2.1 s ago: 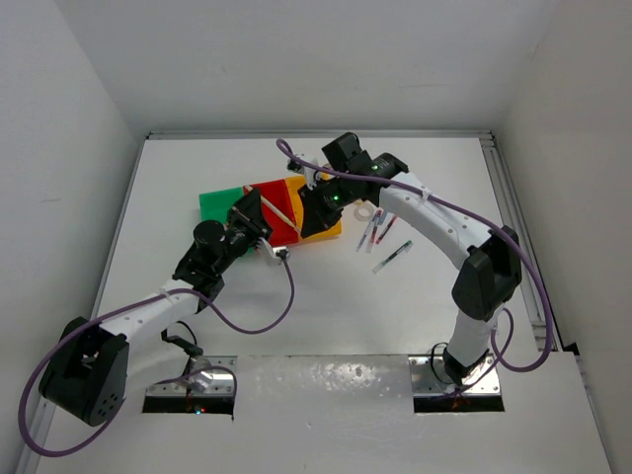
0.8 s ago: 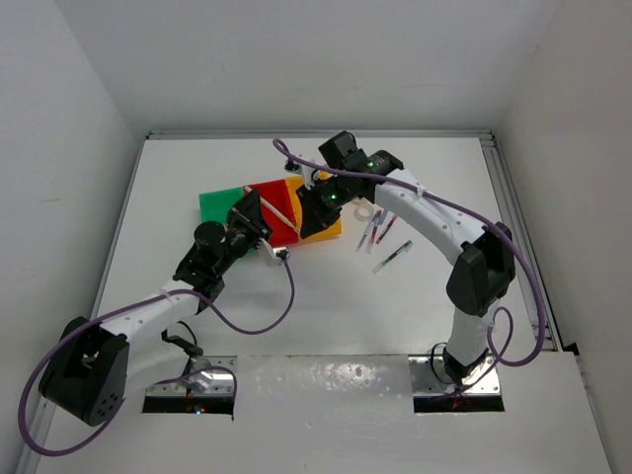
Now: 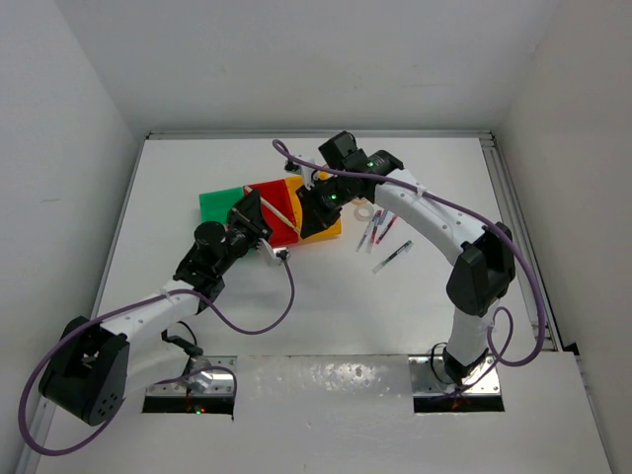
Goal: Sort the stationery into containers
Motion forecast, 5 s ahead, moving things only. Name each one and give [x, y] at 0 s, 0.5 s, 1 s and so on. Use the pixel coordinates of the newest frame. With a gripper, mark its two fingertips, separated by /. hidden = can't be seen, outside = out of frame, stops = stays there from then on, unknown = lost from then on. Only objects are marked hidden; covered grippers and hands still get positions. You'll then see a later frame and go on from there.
pale yellow pen: [274, 209] [274, 210] [274, 212] [274, 215] [273, 218] [280, 224] [284, 229] [284, 229] [289, 211] [298, 190] [300, 189]
robot's left gripper: [260, 191]/[260, 193] [260, 190]/[260, 192] [262, 193]/[261, 194] [266, 198]/[265, 199] [263, 200]/[263, 202] [277, 212]/[277, 214] [276, 213]/[276, 215] [274, 215]/[274, 218] [281, 206]/[282, 209] [298, 207]/[300, 209] [303, 208]/[305, 210]
robot's right gripper: [303, 235]/[304, 234] [304, 237]/[305, 237] [303, 236]/[304, 236] [301, 235]/[301, 234] [294, 236]/[295, 235] [286, 221]/[291, 217] [290, 212]/[302, 203] [299, 198]/[324, 184] [327, 155]/[335, 152] [311, 156]/[320, 151] [297, 157]/[310, 148]

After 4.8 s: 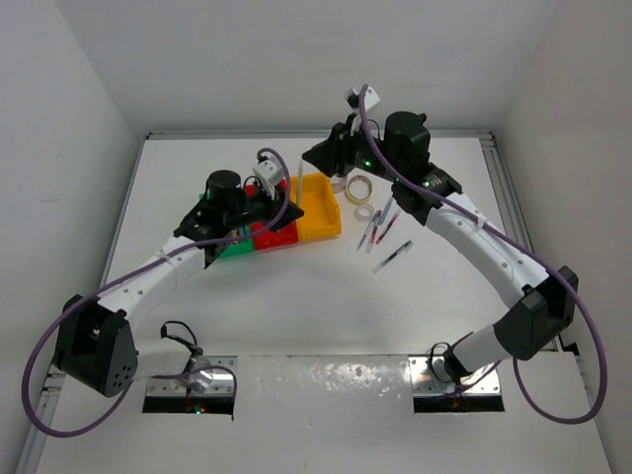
pale yellow pen: [300, 188] [300, 191] [301, 192] [302, 201] [298, 200] [293, 199] [291, 199] [289, 197] [286, 187] [292, 182] [316, 207]
robot's left gripper: [302, 210]/[304, 211] [304, 207]/[305, 209] [305, 208]/[307, 209] [304, 218]/[306, 219] [298, 215]/[300, 216] [296, 214]/[298, 214] [294, 213]/[296, 214] [288, 199]/[290, 200] [290, 203]/[292, 203] [285, 196]/[300, 203] [256, 174]/[285, 185]
robot's right gripper: [304, 153]/[311, 148] [293, 162]/[306, 153] [295, 162]/[295, 162] [296, 176]/[297, 176] [292, 178]/[293, 177] [287, 178]/[288, 177] [281, 182]/[282, 181] [282, 194]/[287, 191] [283, 196]/[287, 193] [285, 190]/[286, 190] [318, 214]/[318, 213]

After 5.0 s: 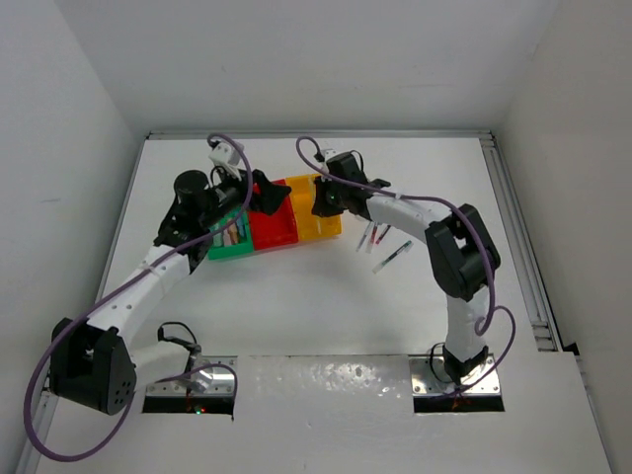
robot's left gripper: [262, 175]/[290, 187] [242, 179]/[273, 187] [238, 180]/[269, 187] [237, 181]/[269, 188] [237, 179]/[269, 186] [236, 179]/[268, 186] [236, 181]/[267, 188] [235, 183]/[267, 191] [233, 187]/[265, 194] stops
robot's right gripper: [315, 211]/[316, 211] [316, 204]/[317, 204] [315, 202]/[316, 202] [316, 209]/[318, 209] [311, 212]/[322, 209] [314, 174]/[316, 174] [386, 220]/[399, 224] [394, 228]/[396, 229] [399, 210]/[406, 212] [374, 214]/[379, 214] [362, 226]/[367, 227]

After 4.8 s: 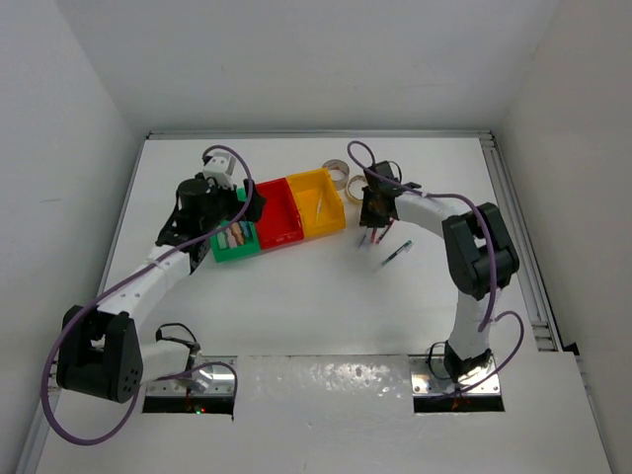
dark blue pen: [367, 232] [369, 232] [370, 232] [372, 232] [372, 232] [370, 223] [338, 190] [296, 168] [283, 174] [277, 178] [267, 182]
robot's left gripper: [234, 192]/[265, 198] [232, 191]/[264, 197] [232, 190]/[264, 196] [231, 189]/[263, 195] [231, 189]/[263, 195] [233, 189]/[265, 196] [263, 188]/[282, 201] [278, 184]/[294, 195] [285, 186]/[292, 191] [288, 186]/[290, 188] [266, 192]/[269, 193]
robot's right gripper: [363, 224]/[368, 224] [364, 227]/[369, 228] [367, 223]/[371, 223] [371, 226]/[374, 226] [371, 230]/[374, 230] [373, 230]/[374, 230] [348, 169]/[349, 169] [292, 171]/[293, 171] [284, 174]/[284, 173] [280, 178]/[286, 177] [378, 190]/[379, 190]

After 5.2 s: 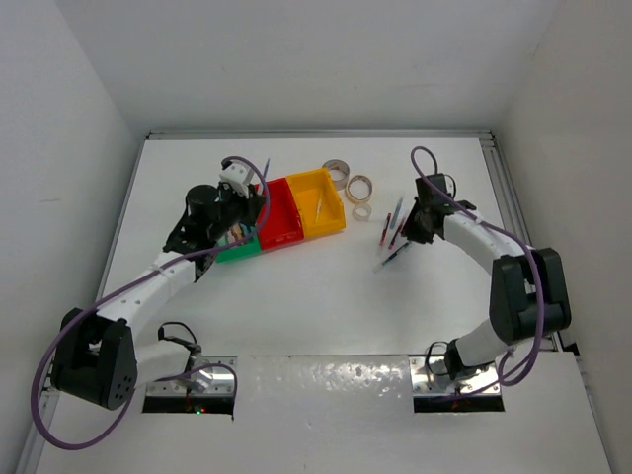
dark blue pen: [261, 186] [258, 186] [257, 186] [257, 186] [257, 186] [258, 185] [264, 191] [267, 200] [274, 186] [273, 178] [273, 177]
clear pen cap: [408, 248] [408, 248] [408, 248] [408, 248] [409, 247] [412, 240] [373, 208] [337, 187] [305, 142] [290, 131] [278, 135]
robot's left gripper: [263, 195]/[266, 196] [260, 194]/[263, 195] [258, 194]/[261, 195] [258, 194]/[261, 195] [258, 194]/[261, 195] [258, 194]/[261, 195] [269, 196]/[271, 199] [271, 202]/[273, 205] [282, 191]/[284, 193] [282, 187]/[285, 189] [281, 186]/[283, 187]
robot's right gripper: [403, 234]/[408, 236] [409, 247]/[412, 248] [411, 243]/[414, 245] [412, 244]/[414, 245] [411, 245]/[415, 247] [417, 246]/[417, 246] [372, 187]/[373, 186] [338, 183]/[339, 183] [305, 133]/[305, 132] [291, 120]/[291, 120] [278, 128]/[279, 128]

